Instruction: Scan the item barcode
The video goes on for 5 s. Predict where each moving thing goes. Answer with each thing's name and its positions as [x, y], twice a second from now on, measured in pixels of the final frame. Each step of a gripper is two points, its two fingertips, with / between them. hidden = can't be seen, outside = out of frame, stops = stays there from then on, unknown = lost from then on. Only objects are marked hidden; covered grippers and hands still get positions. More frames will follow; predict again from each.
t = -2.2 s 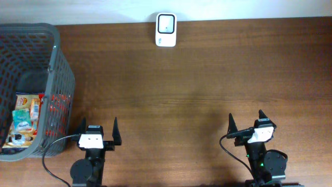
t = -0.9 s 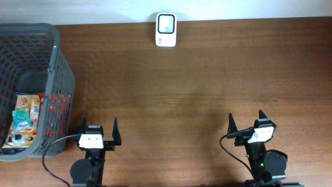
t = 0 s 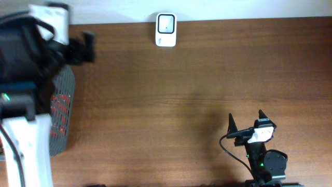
teal tissue pack: hidden hidden hidden hidden hidden hidden [22, 120] hidden hidden [79, 54] [182, 82]
robot's left gripper: [57, 34]/[92, 36] [5, 101]/[31, 84] [34, 112]/[46, 104] [35, 119]/[43, 114] [80, 31]/[80, 31] [187, 68]/[187, 68] [140, 38]/[165, 36] [18, 115]/[36, 100] [24, 123]/[24, 123] [130, 27]/[130, 27] [186, 73]/[202, 74]

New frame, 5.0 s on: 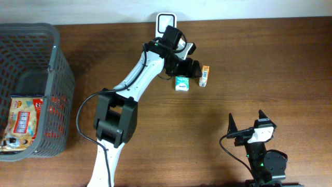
teal tissue pack: [182, 82] [182, 82] [182, 82] [182, 82] [182, 82] [183, 81] [187, 81] [190, 81] stops
red candy bag: [46, 113] [37, 100] [28, 87] [19, 74] [105, 72] [159, 72] [166, 75] [173, 77] stops
yellow snack bag: [22, 124] [22, 124] [22, 124] [22, 124] [22, 124] [22, 124] [22, 124] [22, 124] [14, 96] [55, 75] [148, 78]
robot's left gripper: [186, 73]/[202, 74] outside/[29, 28] [42, 125]/[59, 109] [25, 76]/[25, 76] [109, 32]/[109, 32] [167, 78]/[177, 73] [110, 42]/[135, 35] [13, 106]/[40, 97] [29, 124]/[42, 118] [7, 33]/[7, 33] [155, 72]/[155, 72]

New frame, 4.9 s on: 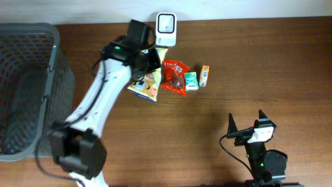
yellow snack bag: [148, 75] [148, 90] stops
robot's left gripper: [153, 66]/[153, 66] [140, 54]/[166, 50] [90, 54]/[119, 47] stops
robot's right gripper: [231, 114]/[258, 110] [231, 114]/[258, 110] [230, 113]/[257, 108] [211, 103]/[232, 86] [204, 74]/[221, 76] [207, 72]/[223, 77] [193, 76]/[205, 76] [206, 76]/[218, 79] [204, 75]/[216, 76] [200, 76]/[210, 76] [205, 74]/[214, 76]

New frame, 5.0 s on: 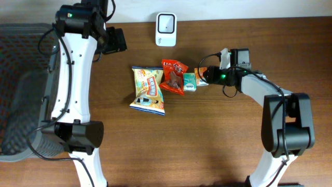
small orange tissue pack: [201, 76] [197, 67] [168, 12] hidden hidden hidden hidden hidden hidden hidden hidden
teal tissue pack: [189, 82] [189, 82] [189, 80] [189, 80] [189, 80] [189, 80] [195, 81] [209, 83] [211, 84] [206, 82] [203, 81]
robot's right gripper: [204, 74]/[213, 76] [204, 65]/[205, 65] [176, 16]/[177, 16] [173, 24]/[173, 23] [318, 54]/[319, 54] [281, 52]/[295, 64] [192, 76]/[199, 76] [221, 76]/[229, 79] [207, 88]/[217, 87] [199, 68]/[199, 68] [222, 77]/[231, 82]

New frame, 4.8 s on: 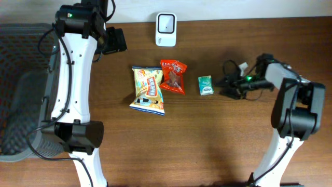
teal tissue pack: [205, 85] [198, 72] [176, 45] [216, 50] [304, 83] [322, 89] stops
red candy bag: [173, 76] [173, 76] [173, 76] [173, 76] [173, 76] [173, 76] [174, 77] [182, 79] [189, 81] [203, 66] [203, 66]
robot's right gripper: [217, 85]/[221, 92] [209, 87]/[209, 87] [173, 11]/[173, 11] [207, 14]/[207, 14] [324, 87]/outside [264, 46]/[284, 55] [173, 73]/[177, 73] [179, 81]/[179, 81] [193, 74]/[208, 74] [244, 45]/[244, 45] [188, 82]/[206, 70]

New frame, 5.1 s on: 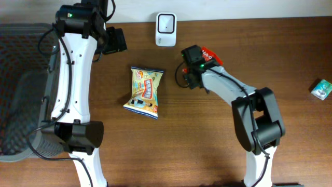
red candy bag: [203, 66] [205, 62] [213, 63] [218, 70] [223, 76] [228, 83] [205, 87] stops
robot's left gripper: [91, 55]/[120, 48] [91, 55]/[120, 48] [91, 55]/[120, 48] [91, 55]/[120, 48] [91, 55]/[120, 48] [91, 55]/[120, 48] [91, 55]/[120, 48] [91, 55]/[120, 48] [91, 55]/[120, 48] [122, 97]/[147, 95] [144, 100]/[150, 98]
robot's right gripper: [195, 79]/[214, 68] [193, 71]/[210, 62] [204, 65]/[207, 65] [238, 82]/[246, 92] [220, 78]/[220, 78] [222, 84]/[225, 85] [213, 90]/[218, 90] [212, 90]/[230, 93] [252, 69]/[271, 81] stops

